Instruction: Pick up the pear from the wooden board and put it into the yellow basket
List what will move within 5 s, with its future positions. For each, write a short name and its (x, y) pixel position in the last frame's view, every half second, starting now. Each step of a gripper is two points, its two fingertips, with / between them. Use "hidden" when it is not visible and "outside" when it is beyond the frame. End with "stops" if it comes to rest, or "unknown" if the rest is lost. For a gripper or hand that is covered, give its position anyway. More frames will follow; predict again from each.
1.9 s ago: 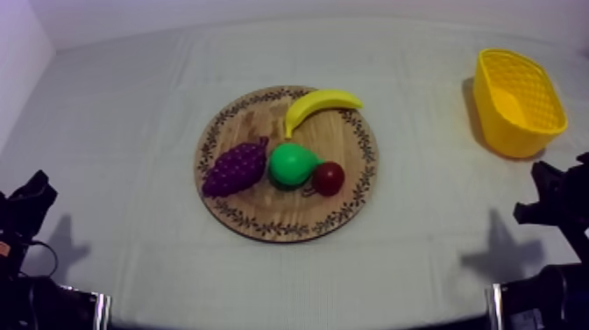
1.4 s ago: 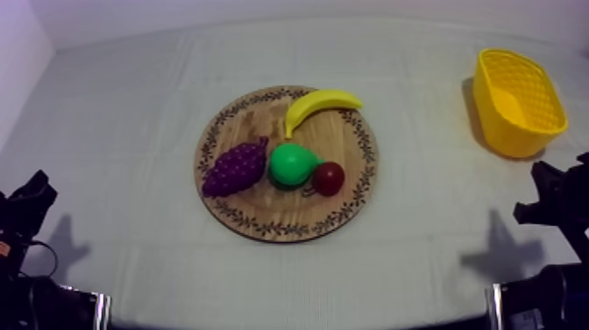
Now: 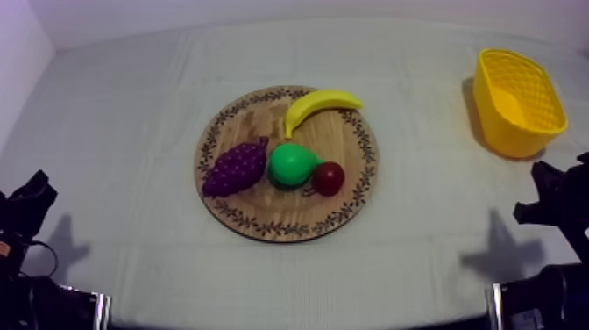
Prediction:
robot's right gripper: (536, 164)/(537, 164) (535, 164)/(536, 164) (522, 168)/(525, 168) (529, 163)/(529, 163) (559, 98)/(560, 98) (477, 46)/(477, 45) (421, 51)/(435, 29) (399, 84)/(429, 32) (391, 119)/(412, 62) (355, 137)/(372, 80) (315, 162)/(328, 106)

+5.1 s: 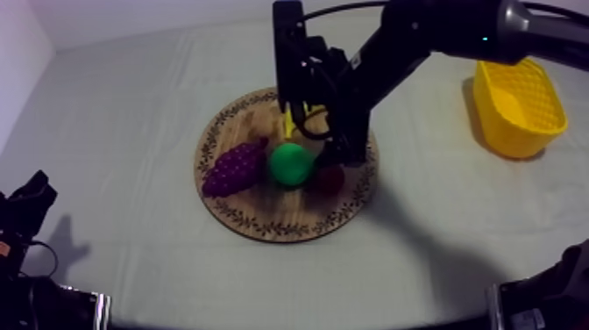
green toy pear: (294, 164) (294, 164) (293, 164) (289, 163) (290, 158) (303, 64) hidden (528, 46) (521, 60) (508, 84) (505, 100)
robot's right gripper: (310, 161)/(324, 105) (296, 174)/(308, 121) (292, 186)/(303, 134) (286, 196)/(295, 145) (285, 179)/(294, 143) (289, 91)/(308, 56) outside (488, 6)/(523, 14) (490, 70)/(524, 78) (491, 82)/(528, 92) (493, 79)/(529, 88)

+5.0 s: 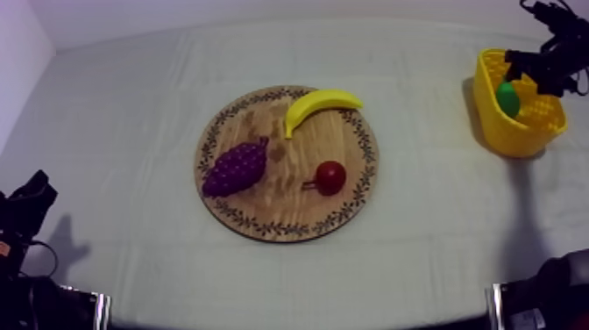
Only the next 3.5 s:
green toy pear: (505, 100) (498, 96) stops
robot's right gripper: (493, 79)/(529, 88) (523, 77)/(531, 79) (550, 111)/(551, 111) (542, 154)/(543, 153) (532, 169)/(533, 169) (533, 170)/(534, 170) (539, 163)/(539, 163) (539, 163)/(539, 163)

